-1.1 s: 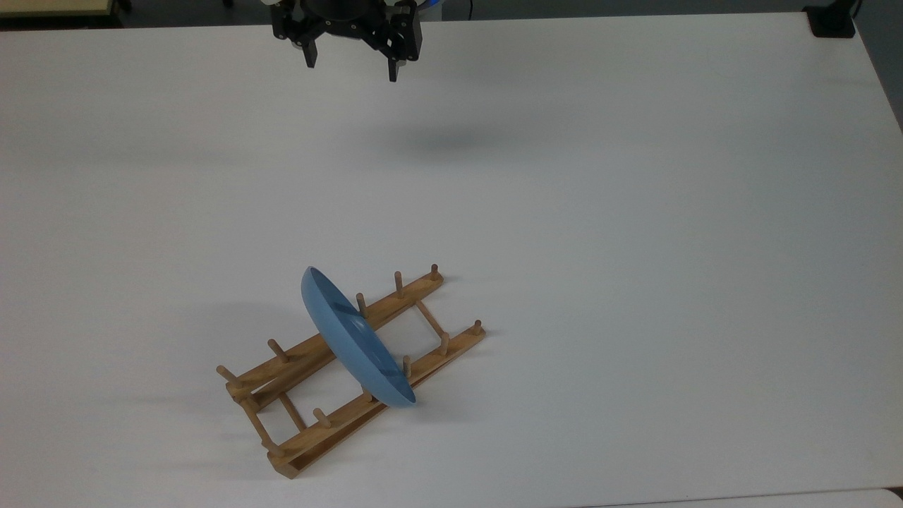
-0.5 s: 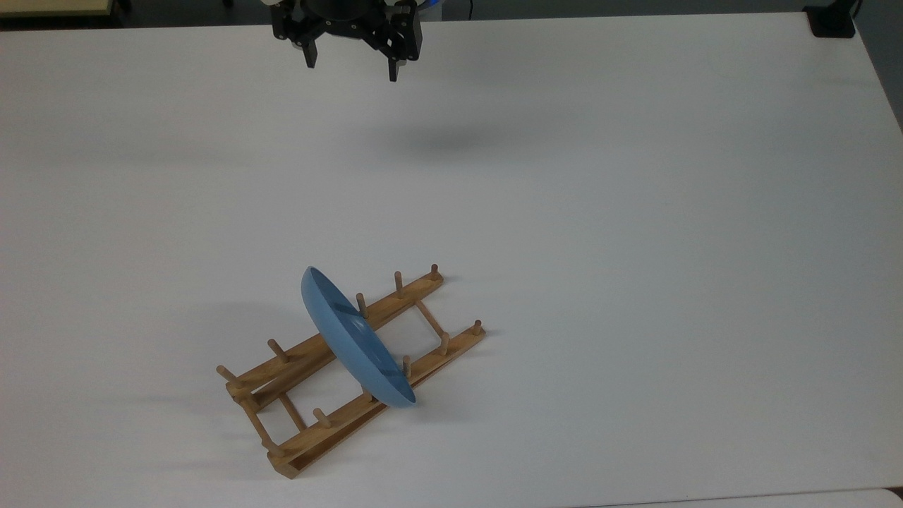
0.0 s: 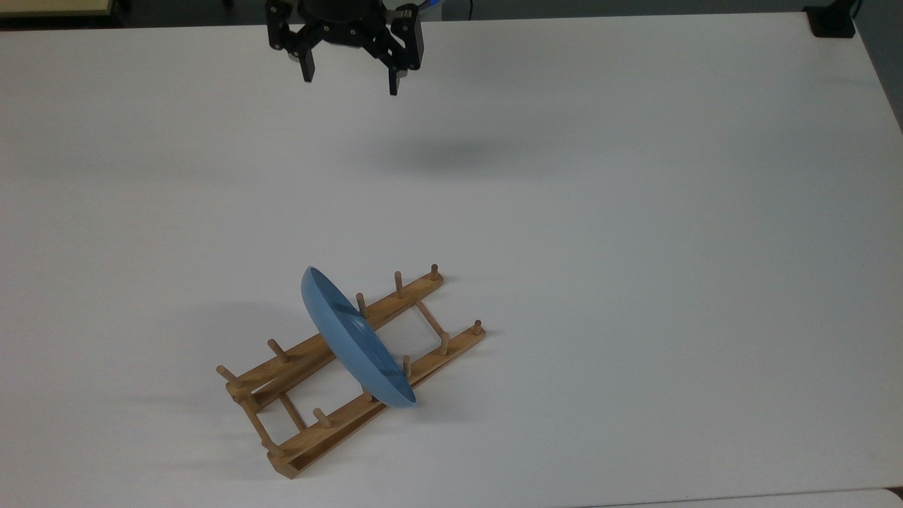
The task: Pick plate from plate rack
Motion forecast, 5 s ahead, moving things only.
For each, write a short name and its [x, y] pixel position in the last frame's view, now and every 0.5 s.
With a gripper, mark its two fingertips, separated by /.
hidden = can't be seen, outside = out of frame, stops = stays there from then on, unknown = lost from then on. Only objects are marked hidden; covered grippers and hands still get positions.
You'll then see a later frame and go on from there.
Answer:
blue plate: [357, 337] [357, 337] [357, 337] [357, 337] [355, 338] [343, 337] [318, 317] [362, 289] [426, 221] [443, 146] [439, 136]
gripper: [314, 80]/[391, 91] [301, 160]/[378, 181] [304, 246]/[350, 264] [293, 265]/[335, 281] [291, 280]/[315, 289] [286, 283]/[292, 285] [232, 246]/[238, 248] [288, 232]/[293, 234] [357, 180]/[362, 180] [375, 144]/[379, 143] [384, 159]/[387, 156]

